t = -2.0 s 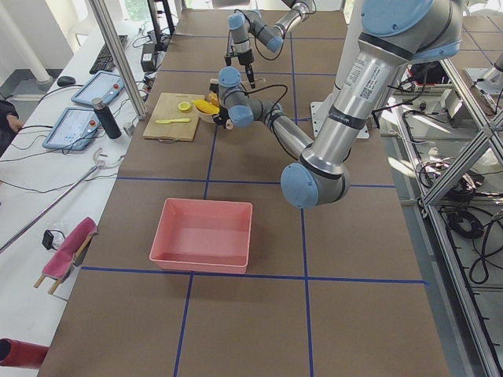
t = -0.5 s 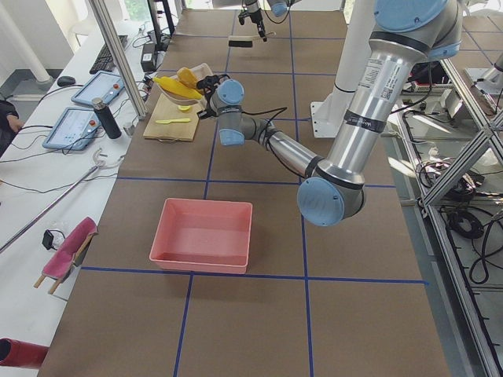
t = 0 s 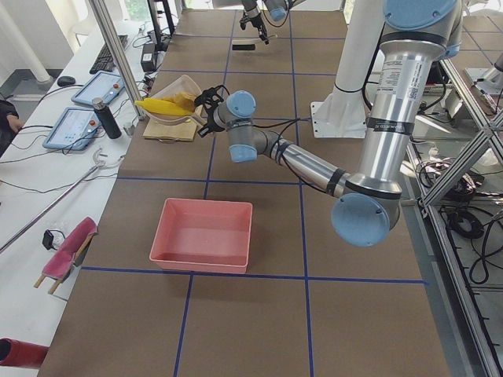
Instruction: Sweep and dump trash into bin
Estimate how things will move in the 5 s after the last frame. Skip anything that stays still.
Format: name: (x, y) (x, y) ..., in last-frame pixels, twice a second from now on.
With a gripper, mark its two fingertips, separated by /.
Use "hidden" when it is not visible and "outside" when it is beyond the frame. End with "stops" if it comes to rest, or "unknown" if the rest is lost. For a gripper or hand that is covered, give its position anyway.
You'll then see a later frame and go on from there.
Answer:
beige dustpan: (176, 103) (186, 133) (203, 150) (218, 170) (232, 191) (246, 212) (250, 234) (238, 248) (227, 257) (216, 254) (209, 251)
yellow corn cob: (164, 107) (175, 141) (190, 159) (205, 179) (220, 200) (234, 220) (239, 243) (226, 256) (216, 258) (210, 239) (205, 228)
orange-brown potato: (185, 101) (198, 132) (213, 145) (228, 162) (242, 181) (255, 201) (255, 221) (244, 234) (237, 242) hidden hidden
tan ginger root: (172, 99) (184, 131) (197, 147) (211, 163) (225, 180) (238, 197) (240, 215) (230, 228) (222, 233) (219, 224) (217, 220)
robot's left gripper: (205, 130)/(206, 130) (222, 158)/(222, 158) (244, 171)/(244, 170) (265, 191)/(265, 191) (280, 213)/(280, 212) (294, 232)/(294, 232) (297, 253)/(297, 253) (285, 267)/(285, 267) (272, 270)/(272, 270) (252, 263)/(252, 263) (242, 253)/(242, 253)
robot's right gripper: (269, 48)/(270, 46) (269, 51)/(269, 49) (267, 53)/(267, 49) (264, 51)/(264, 45) (250, 35)/(251, 27) (253, 15)/(255, 7) (264, 11)/(263, 4) stops

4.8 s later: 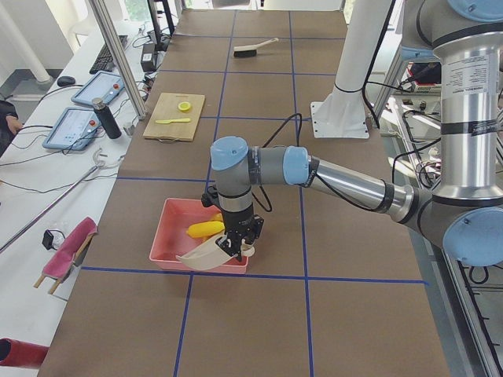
beige dustpan: (211, 253) (207, 249) (204, 246) (193, 224) (201, 193) (210, 162) (218, 147) (226, 143) (234, 140) stops
tan ginger root: (218, 218) (216, 222) (214, 225) (215, 229) stops
robot's left gripper: (244, 256)/(244, 256) (242, 253)/(243, 252) (243, 253)/(243, 253) (230, 235)/(230, 234) (209, 195)/(210, 195) (209, 173)/(210, 173) (225, 158)/(225, 158) (232, 152)/(233, 152) (234, 146)/(235, 146) (225, 143)/(245, 142) (223, 145)/(243, 142)

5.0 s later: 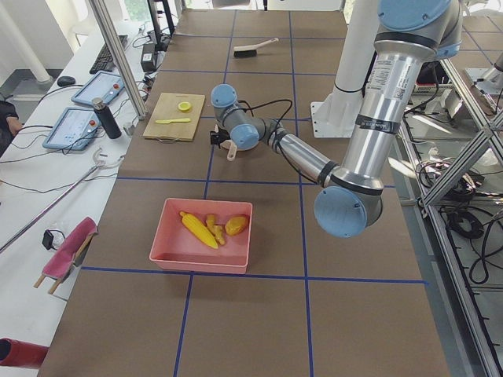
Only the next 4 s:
robot's left gripper: (221, 146)/(242, 143) (201, 167)/(222, 156) (216, 215)/(226, 191) (237, 248)/(238, 220) (247, 273)/(243, 244) (236, 273)/(231, 244) (219, 276)/(215, 248) stops

